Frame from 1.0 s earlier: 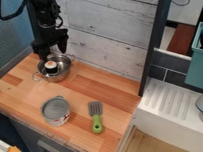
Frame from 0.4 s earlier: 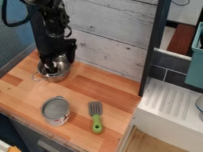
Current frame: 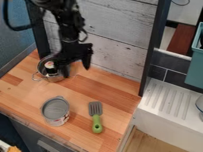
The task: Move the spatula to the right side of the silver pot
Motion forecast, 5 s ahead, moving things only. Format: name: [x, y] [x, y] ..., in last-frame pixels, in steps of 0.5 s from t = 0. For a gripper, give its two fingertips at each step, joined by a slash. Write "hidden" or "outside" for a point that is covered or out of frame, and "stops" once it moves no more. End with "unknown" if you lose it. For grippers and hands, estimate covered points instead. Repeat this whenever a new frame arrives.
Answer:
grey spatula with green handle: [96, 116] [97, 117] [97, 117] [97, 116] [96, 108] [95, 99] [95, 91] [92, 80] [91, 75] [92, 77] [93, 78]
black robot gripper: [66, 77]/[87, 69] [76, 95]/[97, 90] [86, 114]/[107, 110] [93, 127]/[114, 125] [93, 118]/[111, 116] [93, 110]/[107, 106] [93, 102]/[104, 97] [94, 90]/[102, 84] [96, 83]/[102, 76] [96, 85]/[103, 77] [95, 88]/[105, 76]

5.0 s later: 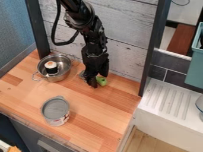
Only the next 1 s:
black robot gripper: [95, 88]/[105, 76] [93, 82]/[106, 69] [86, 78]/[98, 63]

